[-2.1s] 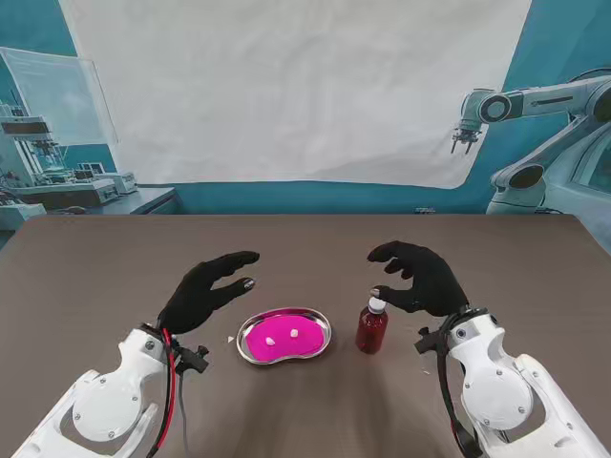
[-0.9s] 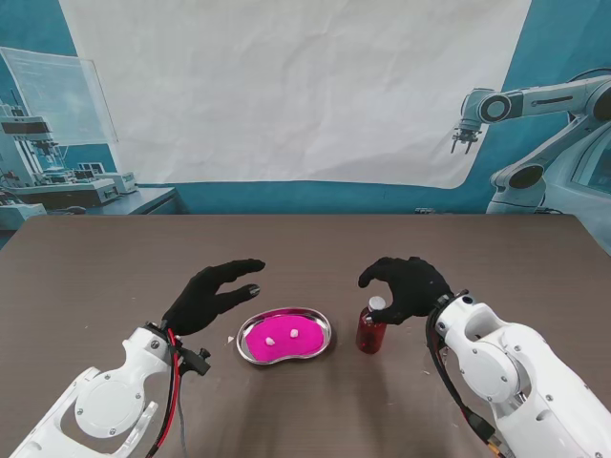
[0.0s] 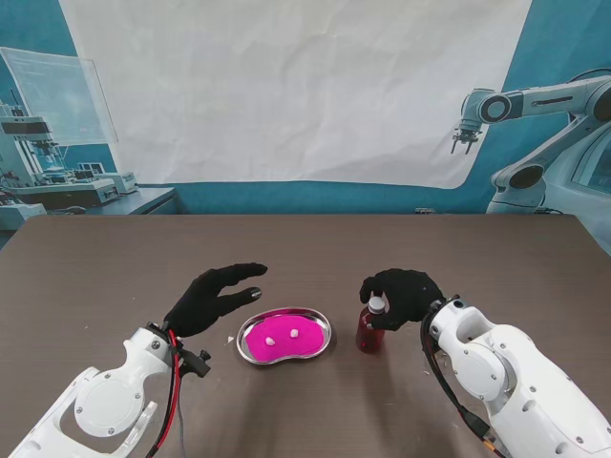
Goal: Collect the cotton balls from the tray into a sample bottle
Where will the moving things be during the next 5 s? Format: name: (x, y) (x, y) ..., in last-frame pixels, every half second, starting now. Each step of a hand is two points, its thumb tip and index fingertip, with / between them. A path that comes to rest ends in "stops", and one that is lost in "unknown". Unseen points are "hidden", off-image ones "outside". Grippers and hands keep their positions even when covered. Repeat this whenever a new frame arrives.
dark red sample bottle: (371, 329) (373, 331) (367, 324) (349, 298) (313, 282) (302, 280) (298, 280) (297, 282) (293, 285) (289, 288) (288, 289)
white bottle cap: (377, 304) (378, 307) (375, 302) (368, 274) (340, 257) (327, 260) (321, 261) (317, 263) (311, 267) (308, 270) (308, 272)
left black-gloved robot hand: (260, 293)/(266, 269) (261, 294)/(267, 271) (264, 296)/(271, 271) (291, 311)/(287, 265) (316, 306)/(311, 256) (320, 298)/(311, 253) (321, 299)/(302, 264) (318, 304)/(298, 268) (311, 307)/(292, 269) (305, 310)/(287, 271) (305, 311)/(287, 272)
right black-gloved robot hand: (368, 324)/(364, 301) (368, 323)/(365, 308) (364, 318)/(364, 303) (351, 289)/(355, 274) (322, 272)/(325, 260) (307, 273)/(312, 260) (301, 276)/(301, 261) (302, 273)/(299, 251) (313, 270)/(314, 244) (309, 281)/(313, 257) (306, 282)/(312, 260)

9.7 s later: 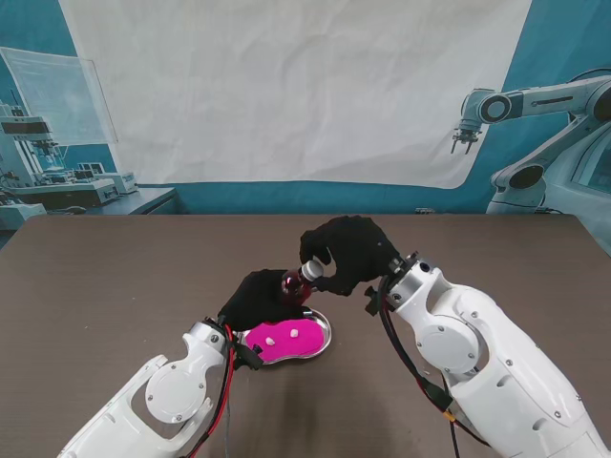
dark red sample bottle: (292, 289) (292, 288) (291, 288) (290, 288) (292, 287) (292, 286) (289, 287) (280, 284) (271, 280) (266, 279) (265, 281)
white bottle cap: (312, 270) (313, 269) (311, 270) (309, 271) (311, 268) (313, 264) (317, 259) (335, 266) (345, 301) (348, 325) (349, 332)
left black-gloved robot hand: (309, 313)/(290, 273) (309, 312)/(290, 272) (309, 313)/(290, 272) (308, 313)/(289, 272) (310, 311)/(291, 271) (309, 310)/(290, 270) (306, 311)/(287, 271) (296, 309)/(276, 269) (288, 304)/(267, 265) (283, 303)/(262, 264) (282, 305)/(262, 266)
right black-gloved robot hand: (312, 286)/(305, 261) (314, 285)/(304, 262) (313, 286)/(302, 263) (311, 286)/(300, 264) (313, 283)/(303, 261) (315, 279)/(305, 256) (318, 274)/(309, 251) (336, 280)/(327, 259) (346, 314)/(337, 296) (351, 335)/(340, 320) (352, 342)/(342, 326)

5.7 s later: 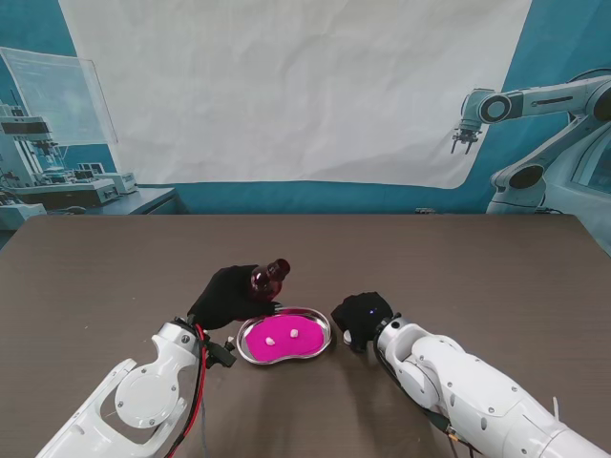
right black-gloved robot hand: (353, 347)/(343, 329) (354, 349)/(344, 330) (354, 352)/(345, 332) (354, 351)/(345, 328) (341, 340)/(338, 312) (308, 330)/(303, 309) (295, 334)/(291, 315) (293, 340)/(289, 323) (294, 340)/(290, 326) (293, 338)/(292, 330) (290, 333)/(291, 326)

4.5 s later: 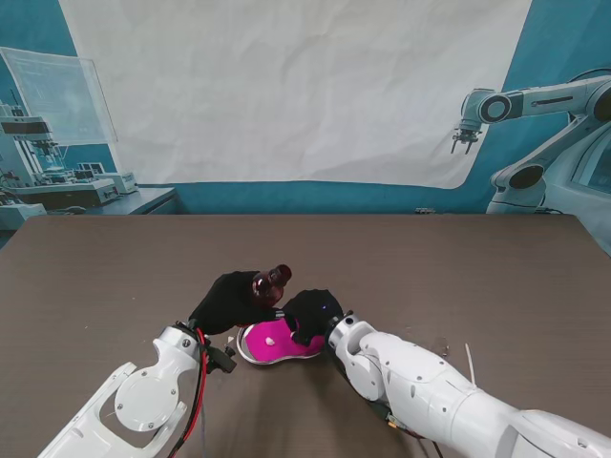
dark red sample bottle: (268, 288) (268, 289) (269, 289) (275, 288) (280, 287) stops
left black-gloved robot hand: (283, 314)/(264, 274) (283, 315)/(264, 275) (284, 315)/(264, 275) (289, 315)/(270, 274) (294, 312)/(275, 271) stops
right black-gloved robot hand: (293, 338)/(292, 330) (290, 333)/(291, 326) (305, 309)/(308, 303) (322, 263)/(327, 257) (304, 259)/(309, 254) (294, 268)/(300, 262) (290, 272)/(296, 264) (293, 267)/(298, 261) (295, 263)/(300, 260) stops

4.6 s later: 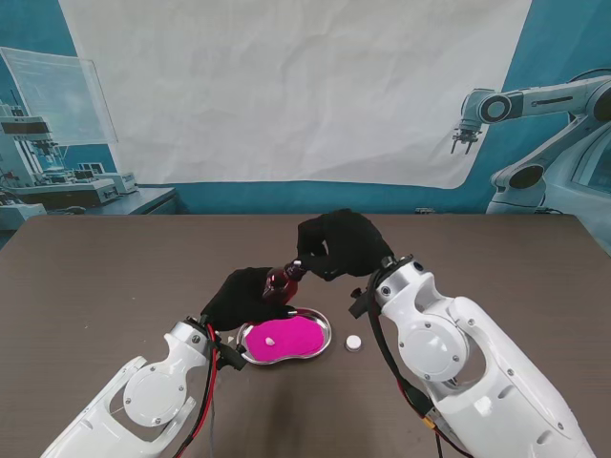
dark red sample bottle: (280, 286) (281, 286) (282, 286) (282, 284) (277, 281) (266, 281) (258, 282) (257, 285) (256, 288) stops
left black-gloved robot hand: (295, 312)/(275, 270) (296, 312)/(276, 270) (298, 312)/(277, 269) (298, 311)/(277, 268) (292, 308)/(272, 266) (281, 309)/(262, 266) (274, 311)/(254, 267) (272, 316)/(253, 269) (271, 319)/(251, 273) stops
right black-gloved robot hand: (296, 262)/(301, 259) (296, 260)/(301, 256) (296, 258)/(302, 254) (298, 253)/(304, 248) (306, 242)/(310, 231) (291, 283)/(295, 264) (275, 327)/(276, 305) (273, 343)/(267, 327) (268, 346)/(263, 331) stops

